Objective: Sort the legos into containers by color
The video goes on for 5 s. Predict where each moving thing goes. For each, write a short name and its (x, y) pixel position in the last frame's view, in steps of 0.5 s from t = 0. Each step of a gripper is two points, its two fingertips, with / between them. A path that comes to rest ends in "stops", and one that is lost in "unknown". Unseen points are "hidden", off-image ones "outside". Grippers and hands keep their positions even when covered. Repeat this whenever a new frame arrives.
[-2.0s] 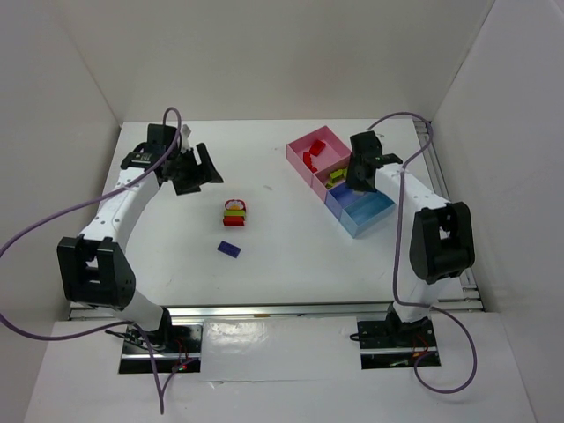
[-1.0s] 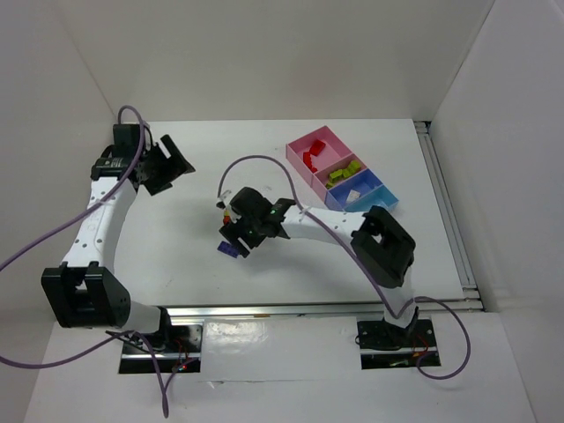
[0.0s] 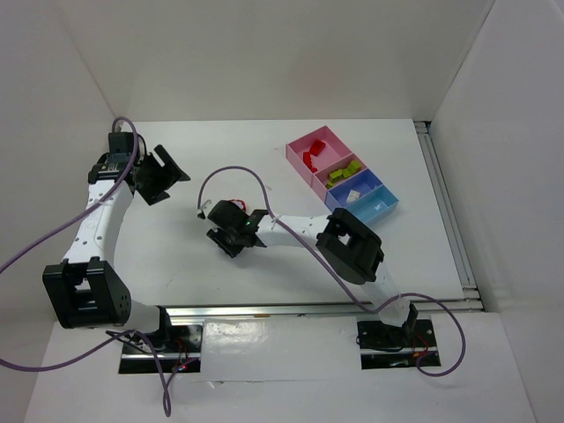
dark blue flat brick: hidden hidden hidden (369, 208) (371, 209) (365, 213) (360, 217) stops
rounded red printed brick: (234, 205) (234, 205) (234, 205) (234, 205) (234, 205) (234, 205) (234, 205) hidden (240, 205) (253, 197) (261, 192)
long lime green brick: hidden (234, 213) (234, 213) (234, 213) (234, 213) (234, 213) (234, 213) (234, 213) (238, 211) (250, 205) (256, 200)
long red brick: hidden (234, 221) (234, 221) (234, 221) (234, 221) (234, 221) (234, 221) (234, 221) (237, 217) (246, 211) (250, 207)
robot's left gripper: (168, 194)/(187, 178) (169, 195)/(188, 178) (173, 193)/(191, 177) (178, 194)/(196, 179) (195, 187)/(216, 175) (207, 198)/(231, 192) (221, 210)/(245, 208) (221, 221)/(245, 219) (228, 218)/(247, 217) (239, 207)/(256, 207) (244, 204)/(260, 206)
robot's right gripper: (227, 251)/(233, 244) (247, 235)/(254, 229) (310, 195)/(319, 194) (359, 196)/(368, 198) (370, 203)/(380, 206) (363, 201)/(384, 208) (355, 180)/(376, 186) (346, 182)/(368, 187) (331, 178)/(352, 181) (278, 186)/(294, 187) (261, 187)/(275, 189)

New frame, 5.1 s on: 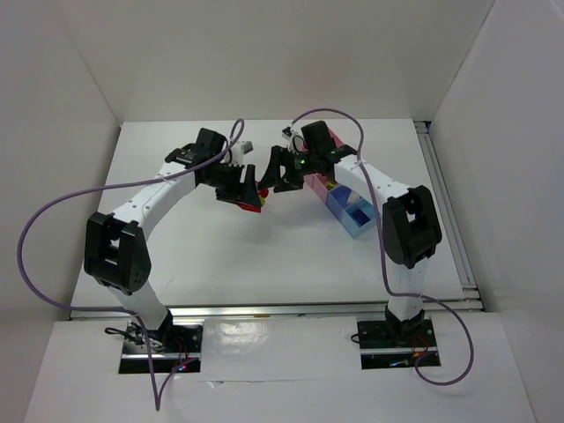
rounded red printed brick: (261, 191) (262, 191) (285, 171) (311, 151) (320, 154) (319, 163) stops
long lime green brick: (256, 199) (256, 199) (259, 197) (262, 191) (264, 185) (266, 180) (268, 180) stops
long red brick: (250, 206) (251, 206) (253, 204) (256, 198) (258, 192) (260, 187) (263, 187) stops
robot's left gripper: (243, 203)/(259, 205) (245, 205)/(261, 207) (246, 204)/(262, 206) (251, 192)/(267, 193) (251, 191)/(267, 192) (252, 185)/(268, 185) (259, 180)/(273, 179) (260, 185)/(274, 186) stops
robot's right gripper: (259, 188)/(273, 191) (255, 188)/(262, 190) (279, 164)/(287, 167) (309, 137)/(318, 140) (318, 145)/(328, 148) (316, 145)/(333, 149) (292, 147)/(305, 153) (267, 163)/(276, 170) (264, 171)/(275, 176) (265, 178)/(271, 180) (269, 173)/(274, 177)

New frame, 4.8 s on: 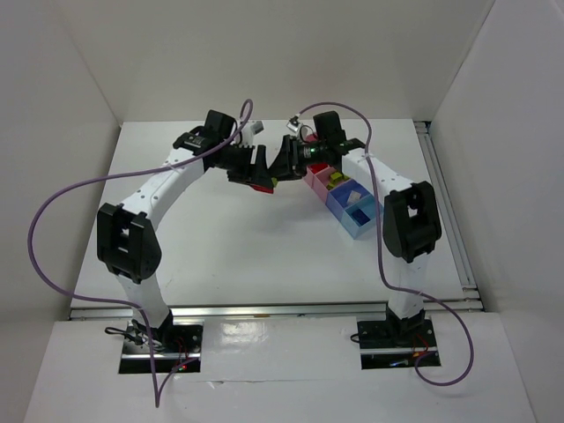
long lime green brick: (268, 181) (276, 177) (285, 162) (312, 152) (367, 152) (358, 165) (348, 170) (339, 176) stops
long red brick: (263, 188) (270, 184) (263, 193) (258, 197) (257, 194) (257, 192) (256, 191) (272, 176) (302, 150) (324, 153) (332, 159)
robot's left gripper: (255, 184)/(271, 186) (263, 179)/(277, 182) (253, 194)/(268, 195) (253, 193)/(268, 195) (252, 190)/(267, 191) (251, 189)/(266, 189) (250, 187)/(266, 187) (260, 169)/(275, 168) (298, 147)/(311, 142) (311, 147)/(326, 139) (307, 132)/(323, 126)
robot's right gripper: (266, 176)/(271, 179) (275, 170)/(280, 174) (290, 152)/(292, 157) (314, 145)/(320, 149) (368, 148)/(377, 153) (358, 162)/(367, 166) (345, 165)/(355, 169) (335, 161)/(355, 168) (371, 159)/(391, 170) (378, 162)/(399, 173) (379, 162)/(405, 178)

